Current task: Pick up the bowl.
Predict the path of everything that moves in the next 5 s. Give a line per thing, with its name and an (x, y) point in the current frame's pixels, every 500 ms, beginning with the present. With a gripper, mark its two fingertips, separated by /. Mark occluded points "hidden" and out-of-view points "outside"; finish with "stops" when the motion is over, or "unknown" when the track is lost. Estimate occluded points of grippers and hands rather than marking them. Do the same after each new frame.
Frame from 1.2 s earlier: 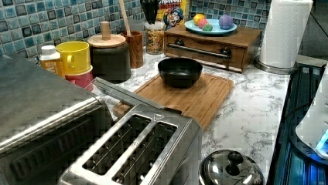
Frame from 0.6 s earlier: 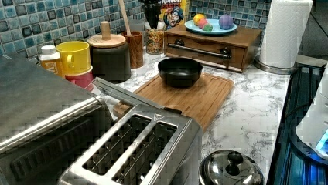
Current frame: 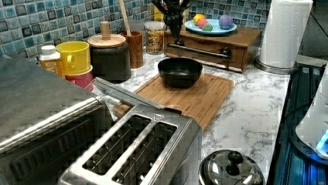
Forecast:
black bowl: (180, 72) (180, 72) (180, 72) (180, 72) (180, 72) (180, 72) (180, 72) (177, 69) (181, 68) (181, 64) (161, 49)
black robot gripper: (175, 39)/(178, 38) (184, 34)/(197, 32) (190, 45)/(204, 44) (196, 58)/(208, 57) (197, 61)/(209, 60) (197, 62)/(209, 63) (195, 70)/(208, 73) (196, 71)/(200, 73) (201, 68)/(203, 70) (201, 63)/(204, 65) (182, 48)/(185, 50)

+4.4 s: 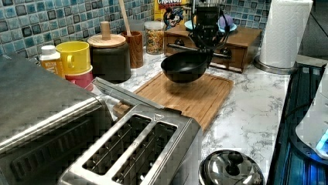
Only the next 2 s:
black bowl: (184, 66) (165, 52) (145, 37) (130, 25) (133, 24)
black robot gripper: (205, 65)/(208, 67) (186, 51)/(189, 53) (167, 37)/(170, 38) (152, 25)/(156, 26) (155, 24)/(159, 26)

